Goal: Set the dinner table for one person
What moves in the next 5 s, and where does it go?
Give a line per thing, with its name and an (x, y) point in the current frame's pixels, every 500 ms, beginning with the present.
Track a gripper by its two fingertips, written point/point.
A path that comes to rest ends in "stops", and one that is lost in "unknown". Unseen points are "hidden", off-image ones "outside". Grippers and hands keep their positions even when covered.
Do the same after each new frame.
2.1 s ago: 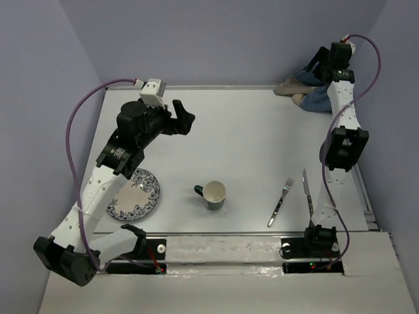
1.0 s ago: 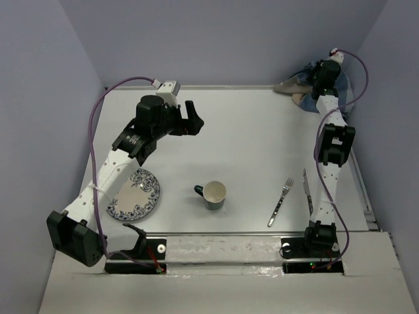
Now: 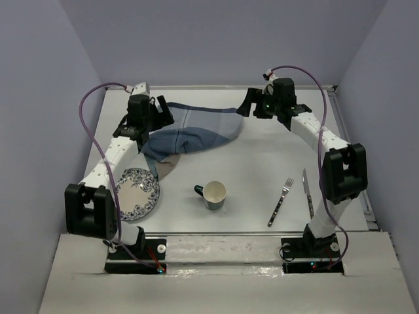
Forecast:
blue and tan striped cloth placemat: (187, 133) (187, 133) (187, 133) (194, 90) (208, 139) (216, 149) (219, 149) (222, 133) (220, 128) stops
robot's left gripper: (152, 121)/(171, 115) (140, 142)/(159, 134) (159, 144)/(159, 144) (145, 60)/(145, 60) (147, 67)/(168, 61) (154, 142)/(175, 140) (165, 165)/(181, 165) (180, 119)/(180, 119) (153, 127)/(168, 119) (152, 152)/(161, 140) (161, 150)/(165, 145)
robot's right gripper: (237, 111)/(252, 113) (225, 126)/(239, 130) (231, 124)/(231, 124) (246, 88)/(246, 88) (255, 132)/(255, 132) (255, 138)/(274, 142) (265, 140)/(281, 144) (264, 132)/(264, 132) (261, 128)/(267, 130) (261, 142)/(267, 144) (262, 149)/(273, 154)

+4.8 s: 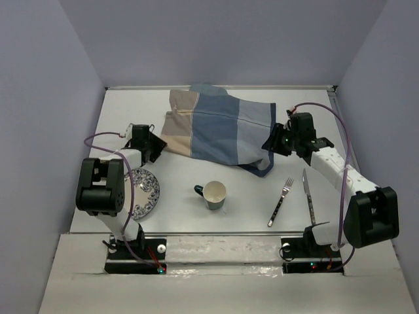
blue and tan striped cloth placemat: (220, 128) (220, 128) (218, 128) (222, 112) (213, 125) (212, 127) (211, 128) (213, 125) (223, 76) (222, 94) (225, 71)
robot's left gripper: (159, 152)/(166, 144) (162, 144)/(162, 144) (159, 129)/(159, 129) (159, 84)/(159, 84) (155, 126)/(155, 126) (159, 135)/(159, 135) (163, 136)/(163, 136) (161, 128)/(161, 128) (128, 22)/(128, 22) (144, 41)/(144, 41) (152, 25)/(152, 25)
robot's right gripper: (262, 147)/(268, 149) (269, 159)/(281, 166) (259, 145)/(265, 150) (261, 95)/(261, 95) (267, 118)/(284, 124) (264, 156)/(271, 165) (269, 154)/(272, 159) (272, 143)/(272, 143) (329, 28)/(329, 28) (307, 43)/(307, 43) (308, 32)/(308, 32)

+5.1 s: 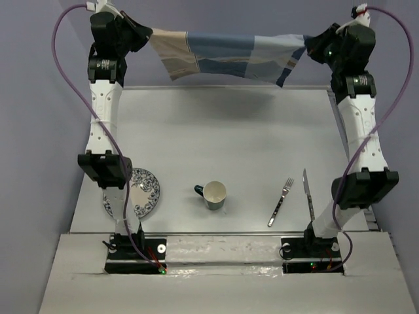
blue and tan striped cloth placemat: (227, 57) (222, 116) (221, 131) (222, 135) stops
dark green mug: (213, 195) (213, 195) (213, 195) (213, 195) (213, 195) (213, 195) (213, 195) (208, 142) (258, 93) (267, 100) (267, 105)
robot's left gripper: (151, 30)/(151, 30) (166, 141)/(166, 141) (164, 162)/(164, 162) (160, 168)/(162, 167) (155, 157)/(171, 147) (152, 129)/(171, 122) (154, 132)/(174, 125) (147, 122)/(169, 117) (148, 125)/(171, 120) (151, 124)/(173, 120) (153, 123)/(175, 119)
robot's right gripper: (308, 41)/(308, 41) (278, 149)/(278, 149) (281, 161)/(281, 161) (285, 168)/(285, 168) (272, 141)/(285, 146) (220, 173)/(234, 169) (219, 194)/(229, 190) (220, 140)/(220, 140) (269, 97)/(269, 97) (278, 102)/(278, 102) (277, 105)/(280, 107)

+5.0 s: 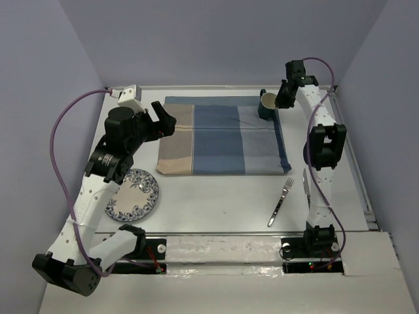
blue floral plate: (131, 195) (131, 195) (130, 195) (125, 200) (162, 170) (226, 119) (220, 130) (219, 136) stops
dark-handled fork: (281, 201) (281, 201) (281, 201) (281, 201) (281, 201) (281, 201) (281, 201) (281, 201) (281, 201) (281, 201) (262, 191)
robot's left gripper: (153, 123)/(175, 119) (152, 116)/(174, 111) (126, 116)/(150, 108) (131, 138)/(154, 131) (109, 124)/(135, 116) (127, 126)/(152, 119) (138, 127)/(162, 121) (140, 129)/(164, 123) (152, 145)/(175, 144) stops
robot's right gripper: (277, 106)/(279, 107) (267, 91)/(278, 96) (159, 175)/(169, 175) (148, 198)/(149, 198) (165, 172)/(165, 172) (242, 124)/(242, 124) (238, 138)/(238, 138) (233, 139)/(244, 149) (273, 187)/(285, 196) (280, 203)/(287, 206) (281, 198)/(284, 199)

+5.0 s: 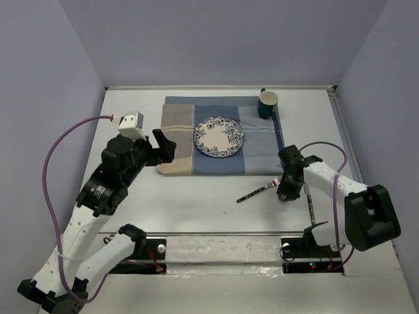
dark-handled fork: (261, 190) (261, 190) (261, 190) (258, 189) (214, 160) (187, 142) (184, 139) stops
dark-handled table knife: (308, 196) (308, 196) (308, 196) (308, 196) (308, 196) (308, 196) (308, 196) (308, 196) (308, 196) (308, 196) (312, 183)
robot's left gripper: (152, 144)/(175, 143) (152, 145)/(175, 144) (151, 145)/(174, 144) (148, 146)/(172, 145) (140, 152)/(164, 148) (145, 158)/(169, 154) (147, 158)/(170, 154) (152, 155)/(175, 153) (158, 155)/(180, 155) (153, 153)/(176, 154) (154, 153)/(176, 154)
robot's right gripper: (280, 198)/(285, 200) (255, 181)/(268, 186) (258, 188)/(265, 191) (260, 182)/(261, 183) (193, 121)/(194, 121) (186, 136)/(187, 136) (179, 136)/(189, 136) (240, 113)/(248, 117) (305, 187)/(313, 194) (305, 197)/(314, 203) (310, 188)/(312, 189)

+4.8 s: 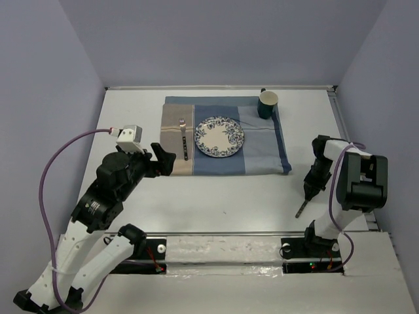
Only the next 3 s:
dark-handled table knife: (310, 196) (318, 157) (269, 142) (251, 135) stops
robot's left gripper: (153, 153)/(175, 154) (157, 153)/(180, 152) (157, 143)/(180, 141) (157, 142)/(180, 140) (158, 142)/(181, 140) (143, 118)/(169, 116) (112, 77)/(143, 69)
robot's right gripper: (309, 198)/(310, 199) (315, 154)/(317, 155) (251, 126)/(253, 126) (251, 137)/(252, 137) (250, 136)/(258, 137) (242, 119)/(260, 121) (288, 86)/(311, 86)

